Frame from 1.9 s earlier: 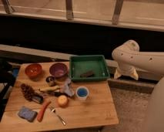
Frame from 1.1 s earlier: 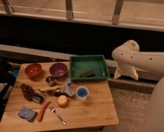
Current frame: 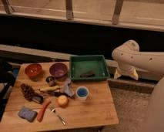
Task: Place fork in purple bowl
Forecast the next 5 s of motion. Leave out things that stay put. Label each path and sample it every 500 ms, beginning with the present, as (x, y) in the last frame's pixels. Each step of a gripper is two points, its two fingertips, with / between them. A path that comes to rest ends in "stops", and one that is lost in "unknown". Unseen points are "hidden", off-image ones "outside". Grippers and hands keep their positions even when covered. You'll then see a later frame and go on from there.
robot's right gripper: (117, 78)/(138, 79) (115, 78)/(136, 77) (97, 78)/(116, 72) (80, 87)/(97, 77) (77, 91)/(94, 79) (67, 96)/(82, 82) (52, 107)/(65, 90) (44, 112)/(55, 93) (42, 115)/(53, 96) (40, 121)/(51, 102) (40, 123)/(51, 105)

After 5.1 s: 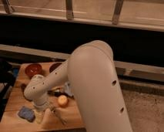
metal fork: (57, 115) (57, 115) (57, 115) (57, 115) (57, 115) (57, 116) (56, 117) (55, 109) (57, 97) (57, 90) (56, 88)
robot's right gripper: (40, 122)/(51, 104) (45, 117)/(56, 100) (45, 115)/(56, 99) (44, 116)/(55, 100) (47, 115)/(57, 102) (51, 110)/(53, 106) (52, 109)/(52, 108) (52, 103)/(53, 102) (54, 91)/(55, 90) (55, 79)/(55, 78) (55, 79)/(55, 78)

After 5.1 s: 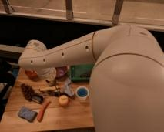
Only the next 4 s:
metal fork: (56, 88) (53, 81) (51, 74) (49, 67) (52, 64) (54, 67) (55, 70) (55, 72) (56, 73)
purple bowl: (58, 70) (58, 70) (58, 70) (58, 70) (58, 70) (58, 70) (58, 70) (55, 73) (53, 74)
small metal cup: (51, 81) (51, 81) (51, 81) (51, 81) (51, 81) (51, 81) (51, 81) (47, 82) (42, 83)
robot's right gripper: (54, 78)/(55, 77) (50, 66)/(51, 65) (50, 59)/(50, 58) (49, 57)/(49, 56) (53, 58)/(54, 57) (54, 58)/(55, 57) (58, 63)/(58, 62) (57, 68)/(63, 63) (55, 71)/(67, 63)

